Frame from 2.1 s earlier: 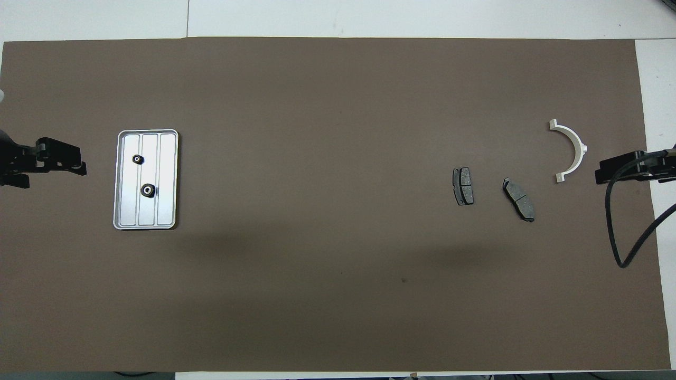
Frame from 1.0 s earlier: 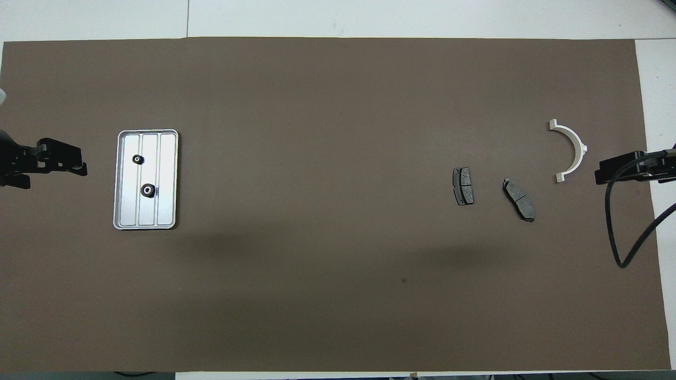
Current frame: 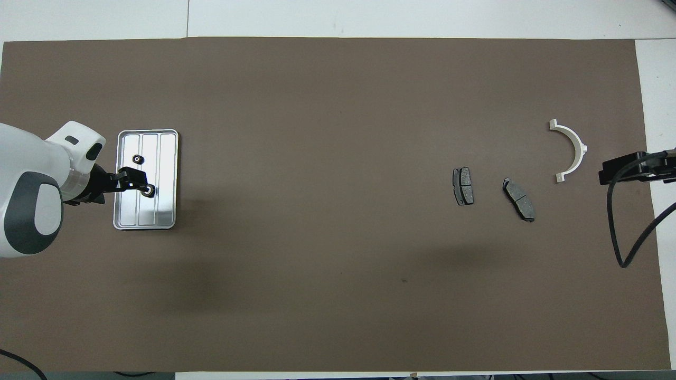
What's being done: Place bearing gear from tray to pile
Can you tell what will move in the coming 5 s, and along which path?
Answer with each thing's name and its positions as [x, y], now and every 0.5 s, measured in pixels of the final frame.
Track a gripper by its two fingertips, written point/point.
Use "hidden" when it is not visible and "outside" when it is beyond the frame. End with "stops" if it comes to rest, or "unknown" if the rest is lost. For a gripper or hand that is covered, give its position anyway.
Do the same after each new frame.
larger black bearing gear: [148, 190] [148, 190] [148, 190] [148, 190] [159, 184] [227, 166] hidden hidden [305, 167] stops
robot's left gripper: [142, 185]/[103, 197] [162, 185]/[130, 198] [161, 185]/[132, 196] [154, 187]/[141, 192] [151, 178]/[137, 184] [242, 161]/[230, 169] [310, 167]/[299, 175] [310, 164]/[299, 172] [308, 151]/[284, 173] [232, 142]/[198, 162] [171, 150]/[137, 158]
robot's right gripper: [664, 176]/[604, 177] [663, 177]/[603, 178] [659, 176]/[600, 178] [657, 178]/[599, 180] [657, 177]/[599, 179] [650, 167]/[593, 169] [615, 154]/[562, 158] [607, 155]/[556, 158] [601, 152]/[550, 156] [527, 147]/[481, 147] [408, 171]/[367, 173]

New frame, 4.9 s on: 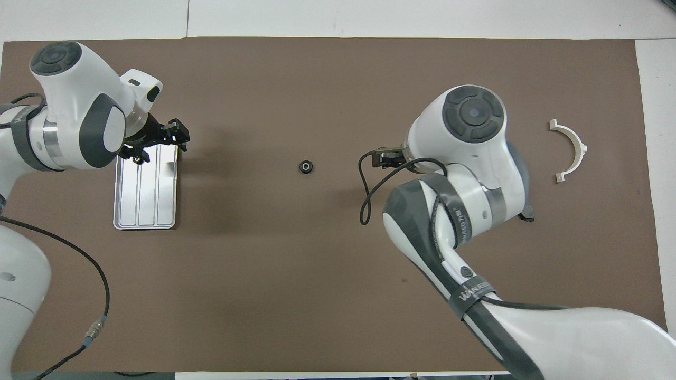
smaller black bearing gear: [137, 159] [137, 159] [137, 159] [137, 159] [137, 159] [137, 159] [137, 159] [137, 160] [138, 161] [159, 158] [210, 158]
robot's left gripper: [180, 147]/[146, 157] [163, 155]/[131, 160] [156, 155]/[126, 161] [152, 158]/[129, 162] [146, 159]/[134, 161] [143, 159]/[135, 161] [144, 159]/[135, 161] [142, 162]/[133, 164] [139, 161]/[130, 163] [160, 158]/[151, 162] [201, 155]/[193, 161]
robot's right gripper: [425, 163]/[384, 164] [359, 190]/[319, 191] [341, 162]/[302, 161] [334, 158]/[297, 156] [319, 164]/[283, 164] [320, 164]/[284, 164] [318, 163]/[285, 163] [309, 163]/[295, 163] [309, 163]/[296, 163] [321, 160]/[308, 160] [355, 135]/[341, 136]

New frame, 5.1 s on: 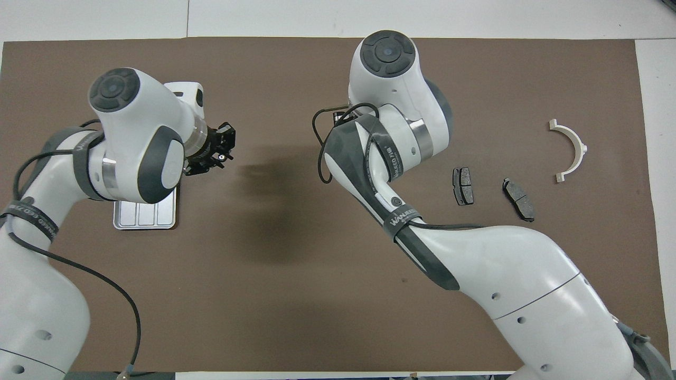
smaller black bearing gear: [225, 157] hidden hidden hidden hidden hidden [324, 177] stops
robot's left gripper: [226, 155]/[219, 162] [309, 172]/[302, 179] [318, 173]/[312, 180] [327, 175]/[320, 181] [329, 174]/[323, 181] [333, 168]/[316, 186] [280, 135]/[254, 166] [167, 134]/[130, 166] [78, 153]/[30, 183] [72, 168]/[21, 190] [68, 169]/[15, 185]
robot's right gripper: [369, 129]/[355, 130] [440, 109]/[426, 112] [519, 118]/[505, 123] [528, 135]/[516, 140] [527, 151]/[515, 156] [532, 151]/[520, 156] [526, 148]/[515, 154] [525, 146]/[512, 152] [530, 143]/[504, 155] [476, 139]/[444, 148] [402, 159]/[367, 162]

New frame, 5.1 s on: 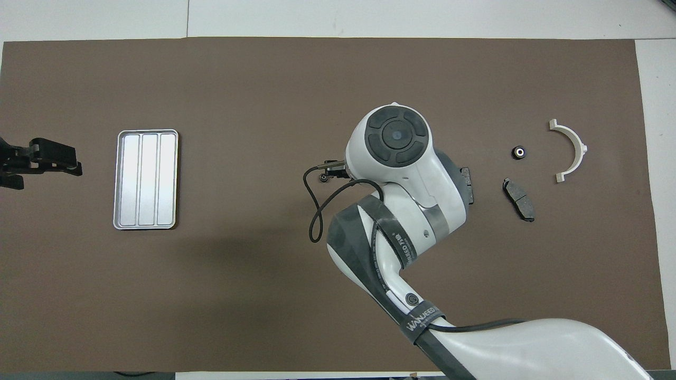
robot's right gripper: [378, 169]/[344, 172] [343, 181]/[311, 182] [344, 170]/[313, 170] [341, 175]/[311, 176] [342, 179]/[312, 180] [340, 178]/[310, 178] [340, 175]/[311, 175] [336, 175]/[317, 175] [329, 174]/[320, 175] [374, 151]/[365, 152] [444, 132]/[435, 135]

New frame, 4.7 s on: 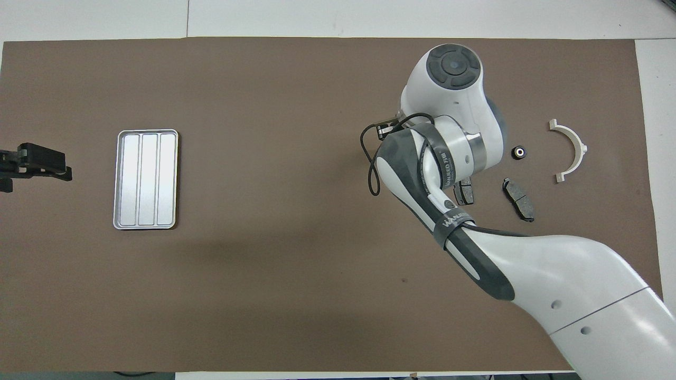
robot's right gripper: [408, 137]/[398, 139] [471, 137]/[462, 140] [491, 148]/[482, 151] [489, 155]/[481, 158] [492, 155]/[484, 158] [504, 151]/[474, 162] [529, 137]/[490, 144] [599, 159]/[545, 167] [621, 192]/[563, 199] [652, 196]/[594, 200] [651, 196]/[593, 200]

